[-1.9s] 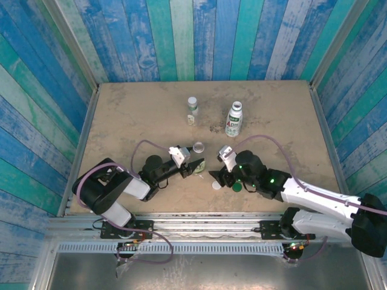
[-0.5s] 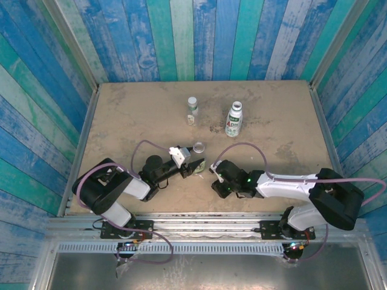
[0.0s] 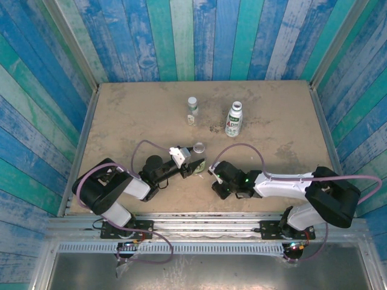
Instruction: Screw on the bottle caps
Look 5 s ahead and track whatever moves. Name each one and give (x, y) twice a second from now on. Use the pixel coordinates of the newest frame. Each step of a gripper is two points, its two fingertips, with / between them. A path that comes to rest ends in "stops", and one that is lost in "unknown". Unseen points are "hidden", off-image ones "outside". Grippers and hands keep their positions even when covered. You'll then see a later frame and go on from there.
white bottle cap: (215, 184) (215, 176) (208, 151) (208, 144) (203, 140) (200, 144) stops
robot's right gripper: (214, 188)/(219, 182) (213, 180)/(218, 175) (205, 155)/(212, 149) (205, 148)/(211, 143) (201, 144)/(207, 138) (197, 147)/(203, 141) (196, 147)/(202, 141) (197, 149)/(204, 142) (195, 149)/(207, 137) (200, 142)/(208, 137) (199, 145)/(204, 140)

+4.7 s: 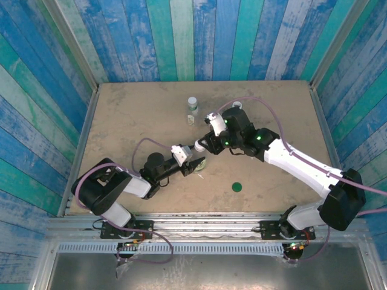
robot's left gripper: (197, 147)/(204, 158) (197, 147)/(204, 157) (196, 147)/(204, 157) (196, 147)/(203, 157) (196, 147)/(203, 157) (201, 149)/(207, 159) (202, 149)/(208, 160) (203, 152)/(208, 162) stops
robot's right gripper: (199, 142)/(205, 138) (199, 145)/(204, 141) (199, 141)/(202, 139) (200, 142)/(203, 140) (200, 141)/(203, 140) (199, 141)/(208, 135) (199, 147)/(207, 141) (201, 150)/(206, 144) (200, 155)/(206, 143) (197, 150)/(210, 139) (199, 149)/(208, 142)

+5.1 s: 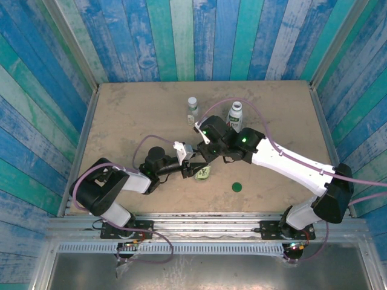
robot's right gripper: (199, 149)/(208, 143) (200, 149)/(206, 143) (202, 151)/(205, 143) (202, 151)/(206, 142) (204, 147)/(208, 141) (204, 144)/(208, 138) (205, 146)/(210, 140) (206, 146)/(210, 141) (206, 146)/(210, 142) (201, 146)/(203, 145) (206, 159)/(208, 157)

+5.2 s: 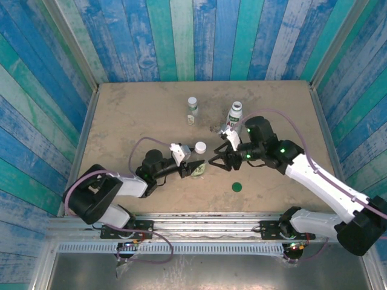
white bottle cap: (200, 147) hidden hidden hidden hidden (206, 160) (207, 163) (210, 169) (210, 164) (209, 154) (207, 143)
clear bottle with light green label: (198, 163) (196, 164) (194, 165) (193, 166) (193, 166) (193, 166) (197, 169) (202, 175) (204, 172) (204, 165) (204, 157)
robot's left gripper: (198, 151)/(203, 161) (199, 156)/(204, 169) (199, 159)/(203, 171) (198, 159)/(203, 172) (194, 152)/(200, 164) (194, 152)/(201, 164) (209, 164)/(210, 179) (210, 167)/(210, 182) (210, 167)/(210, 181) (203, 138)/(210, 149) (198, 131)/(206, 141)
robot's right gripper: (210, 162)/(215, 153) (216, 169)/(214, 152) (210, 170)/(206, 157) (208, 167)/(206, 155) (201, 157)/(206, 150) (200, 155)/(211, 145) (213, 174)/(213, 156) (211, 178)/(209, 162) (209, 175)/(207, 164) (202, 139)/(209, 133) (205, 135)/(216, 127)

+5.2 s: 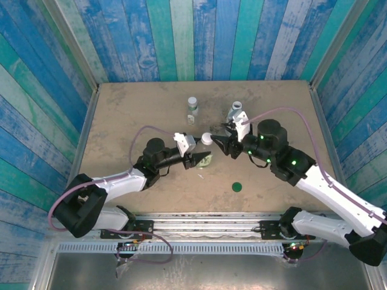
white bottle cap: (207, 138) (209, 150) (209, 148) (206, 142) (206, 146) (206, 151) (204, 153) (201, 155) hidden hidden hidden
clear bottle with light green label: (204, 154) (206, 165) (207, 164) (205, 157) (206, 161) (208, 165) (208, 168) (209, 171) (196, 159) (183, 147) (171, 135)
robot's left gripper: (204, 141)/(210, 152) (210, 154)/(211, 167) (210, 152)/(211, 165) (206, 145)/(210, 157) (207, 145)/(209, 159) (209, 152)/(209, 166) (209, 145)/(210, 165) (208, 148)/(210, 161) (204, 142)/(207, 153) (193, 134)/(199, 142) (166, 121)/(175, 124)
robot's right gripper: (211, 137)/(221, 127) (206, 155)/(211, 144) (205, 152)/(209, 144) (210, 151)/(218, 137) (209, 171)/(214, 151) (206, 173)/(207, 160) (207, 174)/(208, 162) (210, 179)/(210, 167) (213, 174)/(218, 151) (211, 168)/(218, 146) (206, 166)/(214, 144)

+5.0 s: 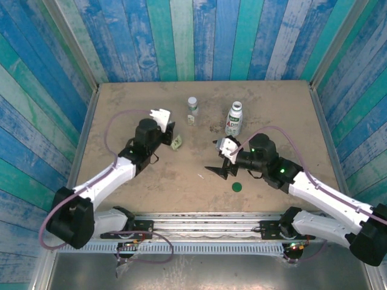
clear bottle with light green label: (171, 135) (156, 111) stops
white AD milk bottle: (234, 120) (234, 120) (234, 120) (234, 120) (234, 120) (234, 121) (234, 124) (233, 127) (215, 149) stops
robot's left gripper: (166, 121)/(174, 123) (150, 94)/(158, 95) (150, 90)/(159, 91) (148, 91)/(165, 94) (142, 84)/(163, 86) (173, 112)/(191, 123) (185, 126)/(200, 138) (194, 129)/(207, 144) (204, 138)/(214, 155) (212, 140)/(218, 153) (214, 142)/(218, 152)
robot's right gripper: (206, 167)/(214, 144) (203, 167)/(210, 144) (210, 160)/(220, 137) (218, 146)/(234, 127) (231, 123)/(253, 112) (234, 112)/(256, 106) (229, 105)/(240, 102) (229, 115)/(236, 111) (209, 139)/(215, 133) (207, 143)/(212, 136) (207, 142)/(212, 136)

